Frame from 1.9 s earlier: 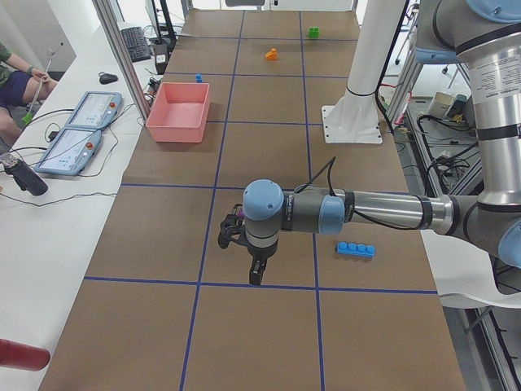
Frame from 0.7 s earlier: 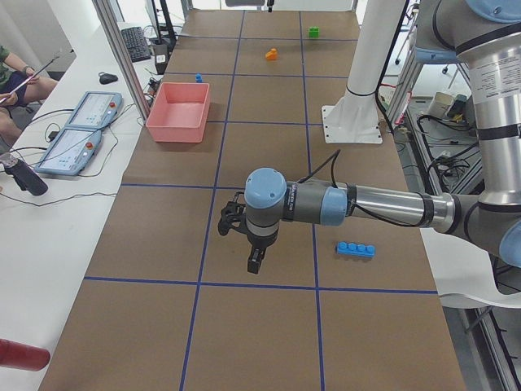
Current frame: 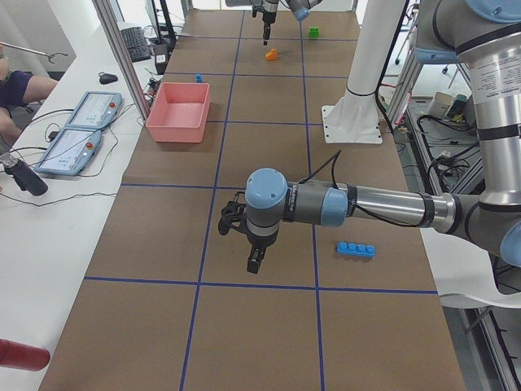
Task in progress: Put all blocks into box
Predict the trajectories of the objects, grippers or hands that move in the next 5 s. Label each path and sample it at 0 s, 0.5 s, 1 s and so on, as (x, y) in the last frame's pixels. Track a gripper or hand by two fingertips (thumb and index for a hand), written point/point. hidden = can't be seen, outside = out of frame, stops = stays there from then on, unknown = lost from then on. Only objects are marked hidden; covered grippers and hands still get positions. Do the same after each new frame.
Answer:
orange block: (271, 55) (271, 55) (271, 55) (267, 54) (261, 52) (236, 58) (208, 66) (195, 77) (182, 87) (185, 93) (188, 98)
hand on the left: outside outside outside outside outside outside (10, 59)/(15, 62) (12, 62)/(17, 66) (14, 66)/(19, 70) (11, 76)/(16, 80) (9, 87)/(13, 91)
robot's left gripper: (255, 268)/(265, 241) (255, 268)/(265, 241) (255, 268)/(265, 241) (255, 268)/(265, 241) (255, 268)/(265, 241) (255, 267)/(265, 240) (255, 268)/(265, 241) (255, 269)/(265, 241) (253, 267)/(263, 240) (251, 264)/(261, 237) (221, 239)/(234, 214)
robot's right gripper: (265, 44)/(265, 37) (269, 54)/(267, 46) (272, 56)/(271, 50) (273, 56)/(273, 52) (265, 52)/(265, 50) (241, 52)/(241, 49) (211, 65)/(212, 62) (188, 80)/(189, 76) (186, 89)/(187, 84) (184, 90)/(188, 80) (186, 83)/(190, 73)

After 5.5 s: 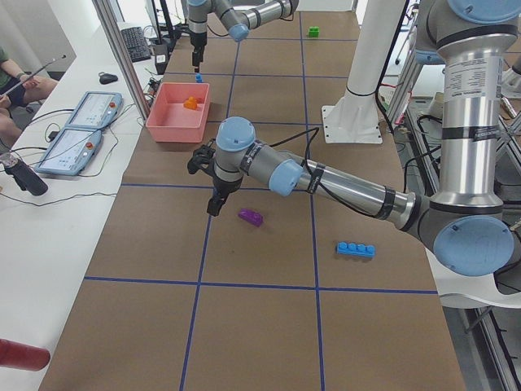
purple block: (250, 217) (250, 217) (250, 217) (250, 217) (249, 213) (248, 206) (247, 198) (236, 179) (212, 143) (189, 108) (179, 104)
hand on the left: (7, 98)/(10, 102) (10, 101)/(14, 104) (13, 104)/(18, 107) (15, 105)/(20, 108) (15, 105)/(20, 108) (15, 106)/(21, 109) (16, 107)/(22, 109) (16, 107)/(22, 109) (15, 107)/(21, 109) (15, 106)/(20, 108) (14, 101)/(19, 104)
hand on the right: (32, 80)/(33, 86) (37, 80)/(38, 87) (42, 81)/(43, 88) (44, 81)/(46, 88) (44, 82)/(45, 88) (44, 82)/(45, 88) (43, 82)/(45, 88) (43, 82)/(44, 88) (42, 82)/(43, 88) stops
robot's left gripper: (217, 212)/(231, 191) (233, 206)/(249, 188) (238, 215)/(254, 200) (241, 223)/(256, 208) (245, 224)/(259, 211) (251, 223)/(258, 216) (252, 217)/(257, 211) (244, 181)/(247, 175) (225, 136)/(226, 129) (195, 112)/(196, 105) (175, 103)/(176, 97)
robot's right gripper: (199, 71)/(202, 61) (224, 51)/(226, 42) (247, 40)/(247, 31) (257, 38)/(256, 29) (258, 37)/(258, 29) (258, 38)/(258, 29) (257, 38)/(257, 29) (254, 38)/(253, 30) (251, 38)/(250, 30) stops

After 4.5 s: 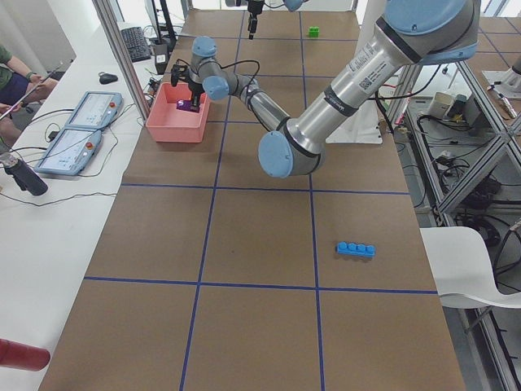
purple block: (187, 106) (179, 103) (176, 106) (182, 117) (186, 123) stops
small blue block: hidden hidden hidden hidden hidden (199, 78) (198, 78) (197, 79) (196, 79) (187, 66) (183, 72)
robot's left gripper: (193, 111)/(194, 104) (175, 103)/(175, 97) (183, 108)/(184, 101) (186, 111)/(190, 98) (194, 126)/(202, 113) (205, 148)/(217, 135) (209, 151)/(220, 138) stops
robot's right gripper: (251, 38)/(250, 30) (250, 39)/(249, 31) (248, 40)/(247, 32) (247, 42)/(246, 34) (231, 51)/(231, 43) (209, 63)/(209, 54) (198, 76)/(199, 66) (199, 81)/(199, 74) (197, 79)/(197, 76) (184, 64)/(186, 61) (181, 67)/(184, 64)

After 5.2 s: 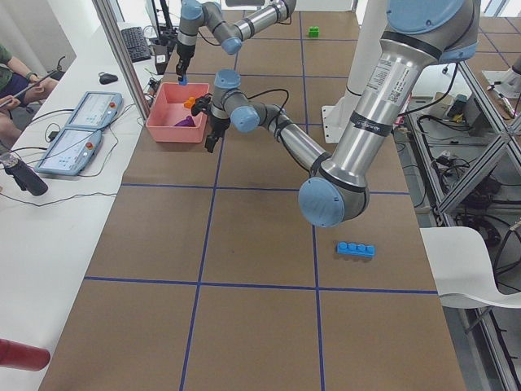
small blue block: (182, 80) (184, 93) (185, 106) (186, 116) stops
robot's left gripper: (210, 152)/(220, 138) (210, 152)/(221, 138) (210, 154)/(220, 140) (212, 154)/(222, 140) (230, 167)/(239, 151) (242, 174)/(251, 157) (249, 181)/(257, 164) (254, 184)/(261, 166) (259, 193)/(264, 175) (277, 215)/(280, 196) (306, 234)/(308, 216)
robot's right gripper: (181, 80)/(183, 76) (183, 104)/(185, 100) (185, 108)/(189, 101) (184, 97)/(189, 86) (202, 73)/(206, 61) (219, 51)/(222, 38) (224, 35)/(226, 22) (230, 28)/(232, 14) (239, 26)/(240, 12) (259, 24)/(259, 11) (281, 11)/outside

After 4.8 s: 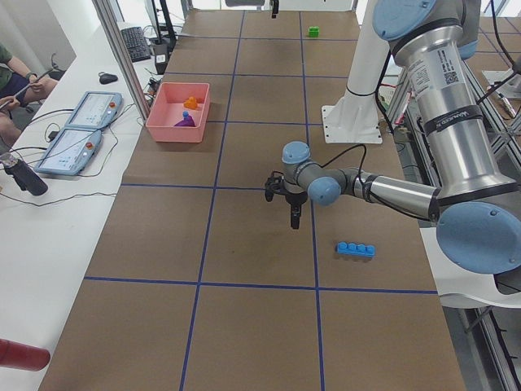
long blue block: (356, 249) (356, 249) (356, 249) (356, 248) (356, 247) (351, 239) (338, 216) (297, 177) (255, 136) (221, 111) (194, 103)
robot's left gripper: (295, 228)/(297, 209) (320, 246)/(322, 227) (335, 259)/(339, 239) (345, 261)/(349, 240) (351, 255)/(353, 240) (352, 247)/(353, 239) (335, 221)/(336, 213) (293, 182)/(294, 174) (252, 139)/(253, 131) (212, 105)/(212, 99) (180, 87)/(179, 82)
robot's right gripper: (274, 17)/(272, 4) (285, 6)/outside (285, 5)/outside (284, 4)/outside (284, 5)/outside (284, 5)/outside (284, 6)/outside (283, 6)/outside (279, 9)/outside (272, 8)/outside (262, 9)/outside

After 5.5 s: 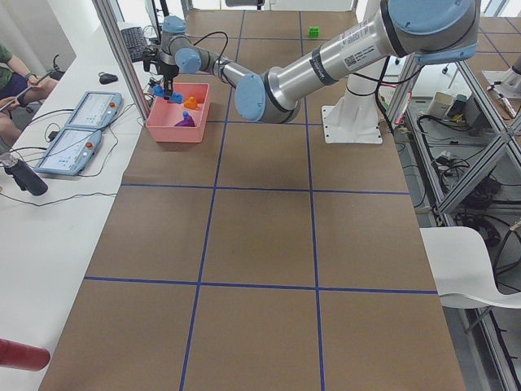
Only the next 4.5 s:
long blue block: (168, 95) (175, 123) hidden hidden hidden hidden hidden hidden hidden hidden
robot's left gripper: (167, 100)/(167, 94) (171, 108)/(171, 100) (179, 119)/(181, 106) (188, 144)/(197, 132) (184, 180)/(199, 165) (183, 188)/(199, 172) stops
robot's right gripper: (260, 8)/outside (269, 7)/outside (277, 7)/outside (291, 10)/(288, 2) (301, 15)/(299, 8) (308, 26)/(306, 18) (313, 28)/(310, 20) (314, 29)/(311, 22) (316, 31)/(313, 25) (317, 33)/(315, 29)

